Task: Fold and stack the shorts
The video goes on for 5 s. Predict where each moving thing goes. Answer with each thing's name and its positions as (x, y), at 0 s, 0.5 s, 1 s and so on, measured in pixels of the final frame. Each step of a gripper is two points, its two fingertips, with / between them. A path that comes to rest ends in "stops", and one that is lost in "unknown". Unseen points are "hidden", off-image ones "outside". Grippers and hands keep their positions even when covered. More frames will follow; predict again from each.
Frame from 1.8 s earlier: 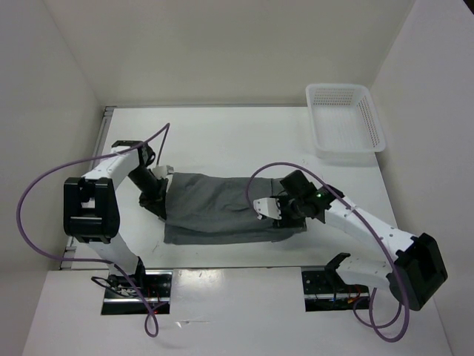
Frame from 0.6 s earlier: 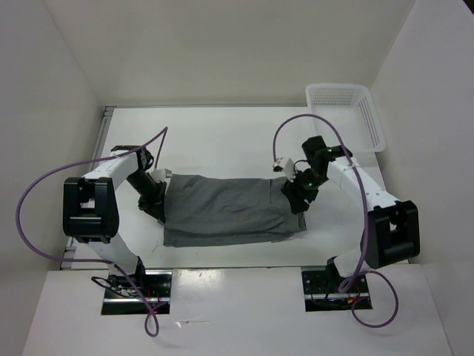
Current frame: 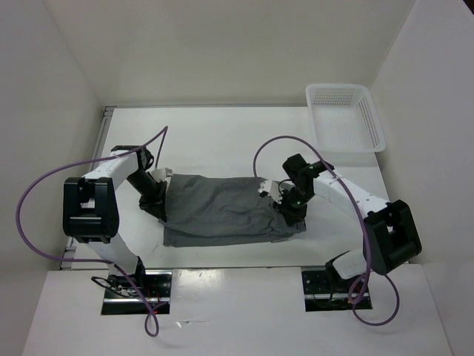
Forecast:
grey shorts: (230, 211) (233, 214) (235, 217) (236, 217) (229, 195) (219, 163) (219, 156) stops
robot's left gripper: (166, 221)/(166, 221) (164, 223)/(171, 223) (162, 210)/(180, 212) (195, 219)/(208, 225) (190, 203)/(206, 208) (177, 151)/(195, 155) (174, 134)/(182, 136) (155, 160)/(163, 158) (155, 167)/(163, 165) (162, 169)/(162, 169) (160, 159)/(160, 159)
robot's right gripper: (289, 224)/(289, 224) (307, 225)/(305, 219) (312, 186)/(314, 171) (261, 201)/(261, 201) (251, 193)/(251, 193) (235, 152)/(236, 151) (258, 126)/(263, 122) (267, 148)/(275, 144) (269, 159)/(278, 154) (270, 163)/(277, 159) (272, 157)/(272, 157)

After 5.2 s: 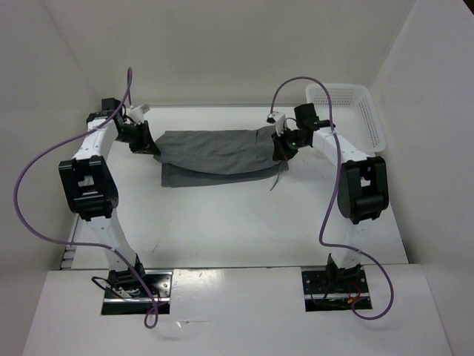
grey shorts: (220, 156) (223, 169) (226, 168) (227, 168) (227, 168) (227, 168) (231, 173) (227, 170) (225, 169) (220, 170) (214, 175)
robot's left gripper: (160, 153)/(160, 153) (168, 191)/(168, 191) (162, 196)/(169, 194) (154, 161)/(163, 159) (168, 161)/(177, 160) (180, 160)/(190, 160) (223, 166)/(233, 169) (233, 167)/(243, 172) (213, 157)/(226, 162) (179, 168)/(190, 169) (195, 169)/(195, 169)
robot's right gripper: (274, 159)/(274, 159) (283, 180)/(286, 177) (280, 175)/(296, 167) (285, 165)/(302, 166) (283, 166)/(297, 168) (290, 167)/(290, 167) (293, 165)/(293, 165) (272, 148)/(272, 148) (262, 140)/(262, 140) (239, 143)/(239, 143) (197, 159)/(197, 159)

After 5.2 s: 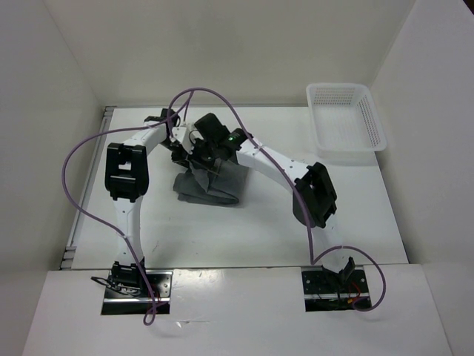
robot's left gripper: (196, 169)/(196, 169) (178, 164)/(191, 165) (171, 131)/(181, 132) (196, 173)/(209, 175) (201, 185)/(202, 185) (196, 188)/(198, 187) (177, 185)/(194, 182) (178, 166)/(195, 166) (188, 168)/(189, 168) (189, 170)/(189, 170) (190, 172)/(190, 172)
robot's right gripper: (194, 169)/(195, 165) (169, 166)/(171, 159) (222, 175)/(222, 175) (242, 186)/(248, 181) (239, 203)/(249, 200) (233, 194)/(243, 192) (237, 175)/(249, 173) (235, 177)/(247, 177) (234, 182)/(242, 184) (228, 188)/(234, 189) (240, 184)/(240, 184)

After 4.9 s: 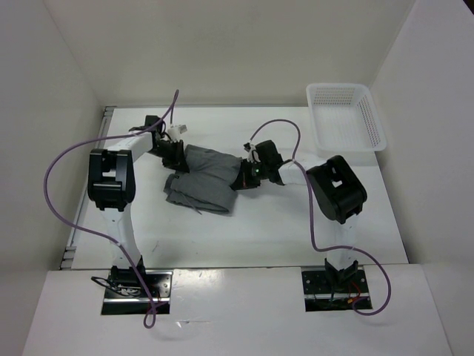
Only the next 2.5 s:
grey shorts: (204, 179) (215, 178) stops
robot's left gripper: (189, 171)/(189, 171) (196, 173)/(197, 173) (179, 155)/(196, 158) (100, 138)/(129, 137) (91, 159)/(121, 156) (96, 163)/(125, 161)
robot's right gripper: (233, 187)/(233, 187) (245, 176)/(248, 176) (248, 163)/(260, 155) (312, 132)/(338, 118) (336, 154)/(367, 144) (334, 164)/(364, 155)

